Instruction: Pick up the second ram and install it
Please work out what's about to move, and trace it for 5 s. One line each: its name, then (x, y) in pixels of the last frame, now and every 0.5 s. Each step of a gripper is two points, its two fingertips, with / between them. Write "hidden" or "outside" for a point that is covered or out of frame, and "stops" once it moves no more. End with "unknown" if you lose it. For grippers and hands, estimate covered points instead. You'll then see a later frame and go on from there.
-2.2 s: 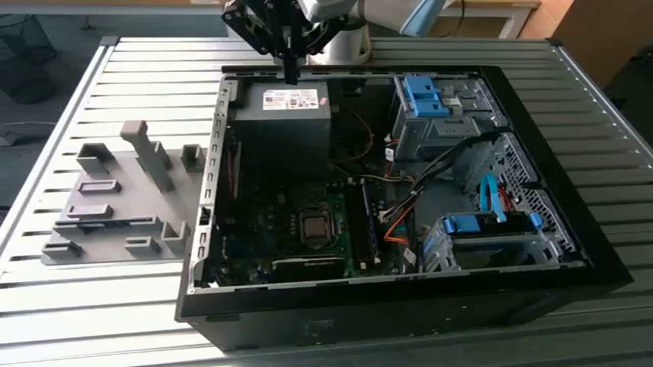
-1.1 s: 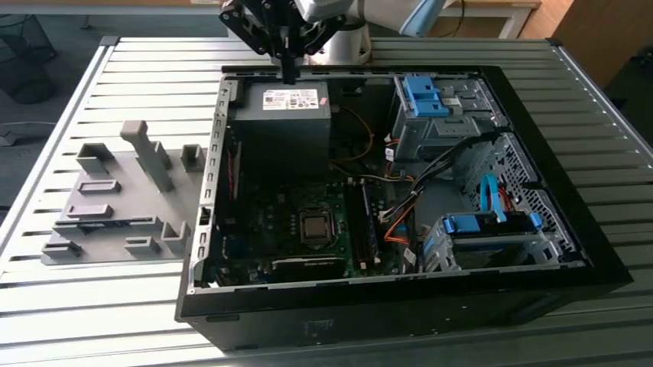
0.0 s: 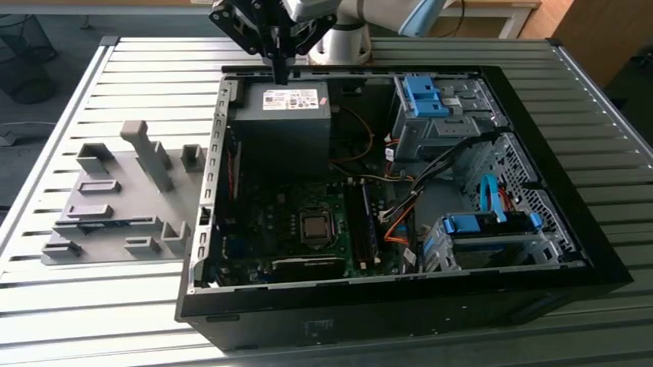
gripper: (282, 86)/(281, 86) (278, 87)/(278, 87) (275, 87)/(275, 87) (273, 87)/(272, 87) (270, 87)/(269, 87) (253, 88)/(253, 88) stops

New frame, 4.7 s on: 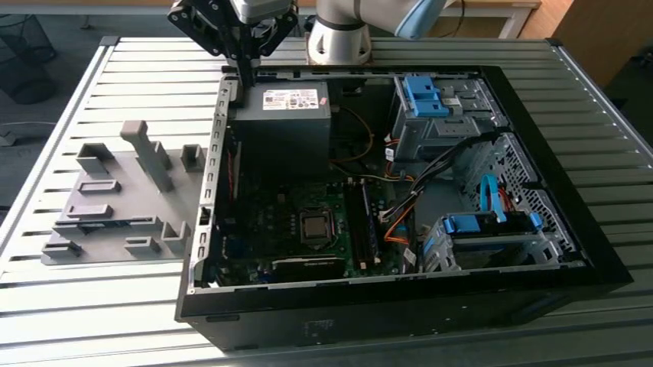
gripper: (250, 88)/(249, 88) (249, 88)/(249, 88) (249, 88)/(248, 88) (245, 88)/(245, 88) (242, 88)/(241, 88) (237, 89)/(237, 89) (234, 89)/(233, 89) (231, 89)/(230, 89) (226, 90)/(226, 90) stops

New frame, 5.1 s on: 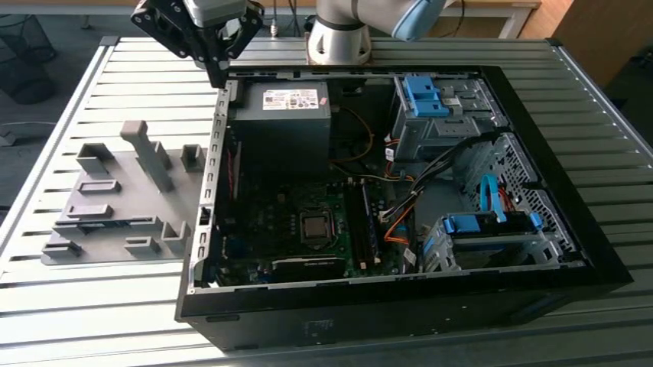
gripper: (221, 90)/(220, 90) (218, 91)/(217, 91) (216, 91)/(215, 91) (213, 92)/(213, 92) (211, 92)/(211, 92) (210, 93)/(209, 93) (208, 93)/(207, 93) (205, 93)/(205, 93) (203, 94)/(202, 94) stops

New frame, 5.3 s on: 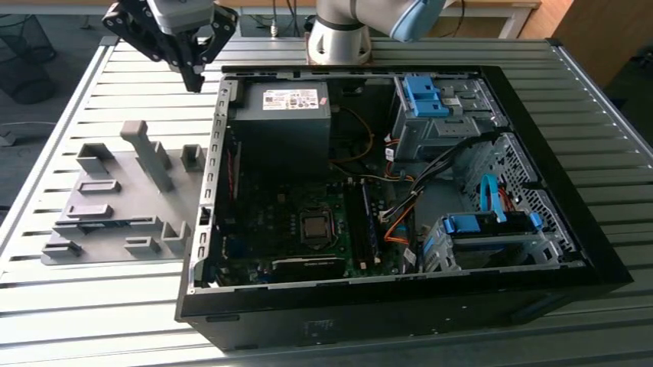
gripper: (197, 94)/(196, 94) (194, 95)/(194, 95) (189, 95)/(188, 95) (185, 95)/(184, 95) (182, 95)/(181, 95) (180, 95)/(179, 95) (178, 98)/(177, 98) (171, 99)/(170, 99) (160, 102)/(160, 101) (152, 106)/(152, 106) (144, 112)/(143, 112)

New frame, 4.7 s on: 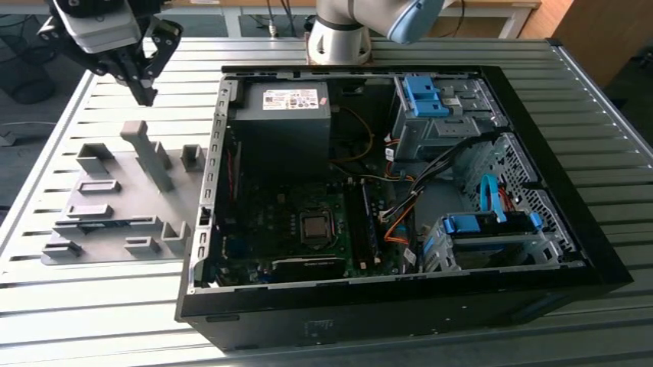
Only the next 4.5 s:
gripper: (149, 109)/(148, 109) (141, 114)/(140, 114) (134, 122)/(134, 122) (128, 133)/(127, 133) (116, 139)/(115, 139) (97, 141)/(96, 141) (77, 143)/(77, 143) (59, 146)/(59, 146) stops

